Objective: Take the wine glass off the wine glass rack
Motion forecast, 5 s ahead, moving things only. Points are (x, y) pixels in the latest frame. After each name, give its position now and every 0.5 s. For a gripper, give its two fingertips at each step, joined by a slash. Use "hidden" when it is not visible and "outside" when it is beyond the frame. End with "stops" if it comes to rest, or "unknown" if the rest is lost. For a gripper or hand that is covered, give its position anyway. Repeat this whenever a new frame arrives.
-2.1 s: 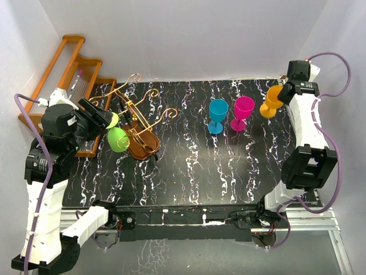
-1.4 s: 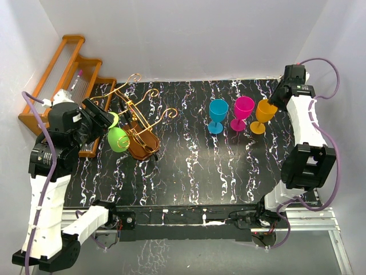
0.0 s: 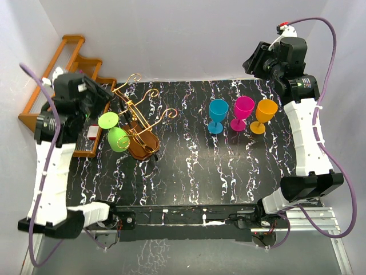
green plastic wine glass: (116, 135) (116, 135) (116, 135) (116, 135) (116, 135) (116, 135) (112, 138) (108, 137) (104, 137) (104, 132) (106, 128)
robot's left gripper: (103, 103)/(111, 93) (82, 112)/(84, 102) (99, 128)/(101, 118) (100, 131)/(102, 120) (100, 129)/(102, 120) (102, 127)/(103, 124) (102, 124)/(102, 123) (101, 119)/(101, 118) (98, 120)/(98, 119) (97, 117)/(97, 116) (97, 112)/(97, 112)
robot's right gripper: (244, 64)/(253, 66) (237, 61)/(244, 63) (230, 62)/(237, 63) (231, 62)/(239, 63) (230, 65)/(237, 66) stops

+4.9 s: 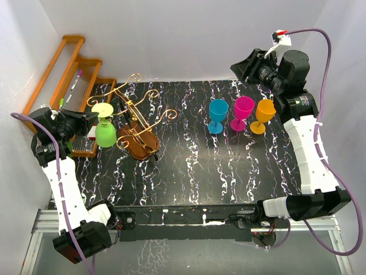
green plastic wine glass: (105, 128) (116, 128) (121, 125) (119, 90) (150, 72) (177, 83) (196, 86) (203, 80) (230, 76) (218, 70) (202, 69)
robot's left gripper: (97, 113)/(97, 113) (109, 113)/(109, 112) (112, 111)/(112, 110) (107, 82)/(107, 82) (146, 62)/(146, 61) (174, 70)/(175, 69) (192, 79)/(192, 79) (195, 82)/(196, 82) (184, 92)/(190, 86) (187, 101)/(192, 92) (190, 98)/(190, 97)
robot's right gripper: (232, 66)/(240, 66) (231, 65)/(239, 65) (230, 66)/(237, 66) (220, 64)/(226, 64) (210, 72)/(212, 71) (204, 89)/(205, 88) (199, 93)/(200, 93) (199, 89)/(199, 89) (214, 105)/(215, 104) (197, 97)/(198, 96) (190, 99)/(191, 97)

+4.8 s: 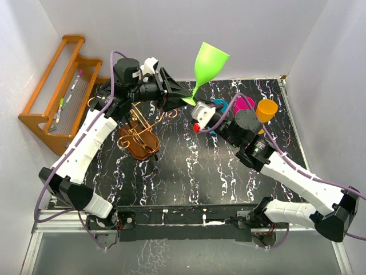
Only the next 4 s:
green plastic wine glass: (208, 68) (190, 71) (168, 76) (170, 90) (178, 96) (188, 90) (213, 98) (221, 129) (221, 137)
robot's left gripper: (188, 102)/(191, 95) (186, 97)/(186, 97) (134, 89)/(135, 89) (144, 102)/(144, 102) (151, 102)/(151, 102) (148, 103)/(153, 101) (139, 106)/(148, 102) (140, 106)/(149, 102) (137, 107)/(145, 104)
robot's right gripper: (190, 98)/(191, 97) (191, 107)/(199, 97) (218, 113)/(219, 112) (207, 79)/(211, 77) (197, 86)/(201, 83) (191, 89)/(192, 89) (231, 92)/(232, 92) (233, 131)/(235, 131) (232, 138)/(234, 138)

